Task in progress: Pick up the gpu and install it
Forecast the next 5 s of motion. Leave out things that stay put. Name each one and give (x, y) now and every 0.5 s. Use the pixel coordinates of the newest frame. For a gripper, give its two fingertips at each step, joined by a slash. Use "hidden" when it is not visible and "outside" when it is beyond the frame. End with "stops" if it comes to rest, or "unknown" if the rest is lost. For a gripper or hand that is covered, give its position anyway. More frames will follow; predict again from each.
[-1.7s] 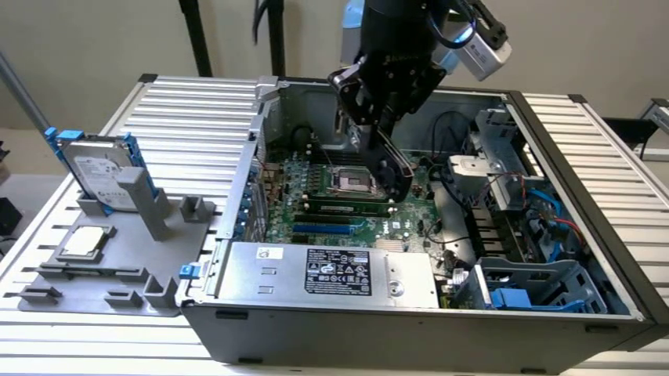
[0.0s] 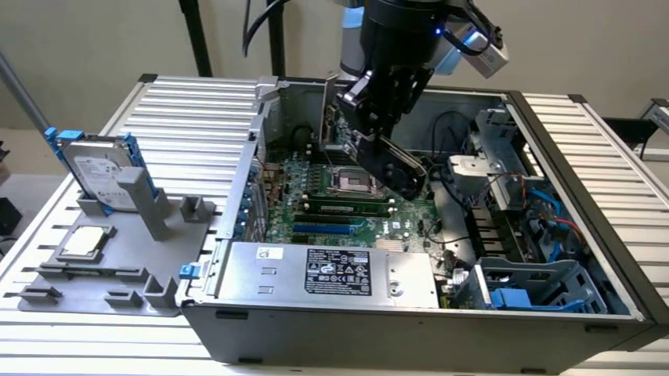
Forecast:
graphics card: (371, 153) (370, 153) (369, 155) (368, 157) (367, 159) (366, 162) (366, 165) (366, 168) (362, 171) (351, 174) (341, 180)
gripper: (379, 145)/(370, 150) (378, 146)/(370, 152) (377, 147)/(370, 154) (376, 150)/(371, 157) (375, 152)/(371, 160) (374, 155)/(371, 163) (373, 157)/(371, 166) (373, 160)/(372, 168) (371, 163)/(370, 172) (360, 167)/(360, 176) (346, 172)/(345, 181)

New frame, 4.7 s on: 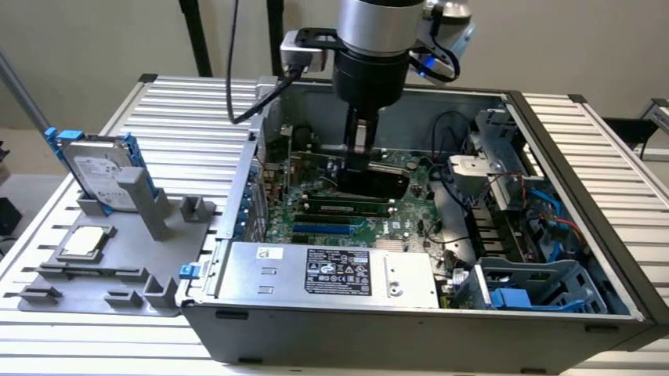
graphics card: (346, 175) (338, 183) (329, 190) (321, 197) (317, 201) (315, 204) (314, 206) stops
gripper: (354, 169)/(353, 178) (343, 174)/(342, 183) (338, 182)/(337, 191) (332, 190)/(332, 199) (326, 196)/(326, 206) (326, 199)/(326, 208) (325, 201)/(324, 211) stops

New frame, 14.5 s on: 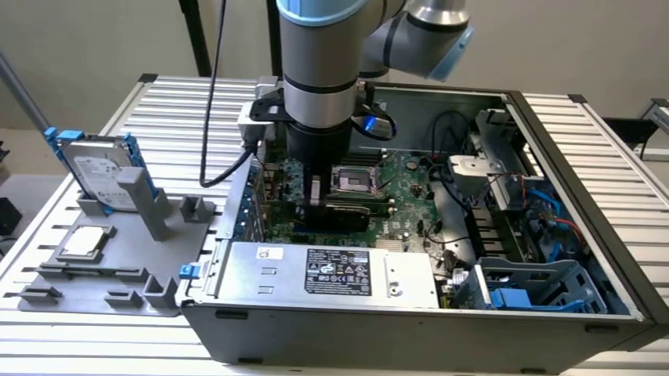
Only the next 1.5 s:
gripper: (318, 206)/(317, 219) (318, 197)/(317, 210) (318, 190)/(318, 197) (318, 193)/(318, 193)

